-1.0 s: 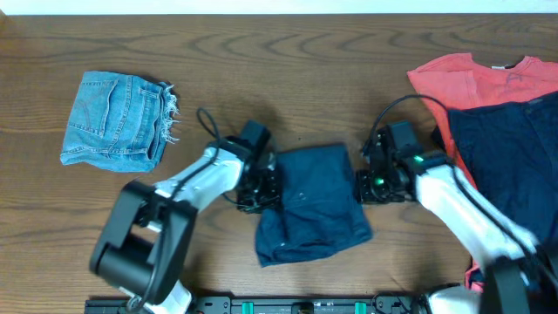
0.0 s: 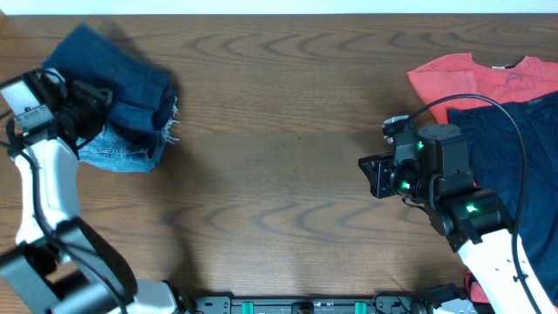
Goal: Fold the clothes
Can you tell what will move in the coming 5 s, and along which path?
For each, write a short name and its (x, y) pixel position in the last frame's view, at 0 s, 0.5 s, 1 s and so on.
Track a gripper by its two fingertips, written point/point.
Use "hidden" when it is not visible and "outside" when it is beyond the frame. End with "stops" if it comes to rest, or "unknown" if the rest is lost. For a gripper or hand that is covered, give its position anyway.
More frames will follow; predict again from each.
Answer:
folded navy shorts: (106, 87) (118, 109) stops
robot's left gripper: (107, 96)/(108, 94) (99, 153)/(111, 118) (65, 141)/(67, 137) (100, 129)/(101, 128) (117, 142)/(135, 127) (132, 130)/(186, 137) (111, 191)/(178, 196) stops
robot's right gripper: (360, 162)/(363, 161) (359, 162)/(362, 162) (359, 162)/(363, 161) (362, 166)/(366, 165) (367, 156)/(367, 156) (409, 156)/(412, 155) (404, 187)/(458, 174) (401, 190)/(453, 176) (427, 153)/(490, 144) (407, 175)/(460, 166) (394, 180)/(442, 170)

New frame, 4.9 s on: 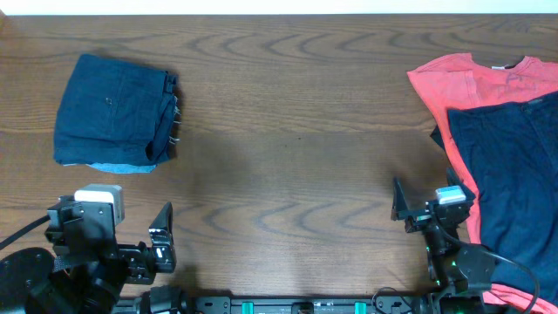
robot's left gripper: (113, 194)/(178, 199) (113, 194)/(178, 199) (113, 194)/(178, 199) (112, 160)/(177, 166) (131, 170)/(189, 177) (144, 167)/(195, 173) (154, 171)/(202, 178) stops

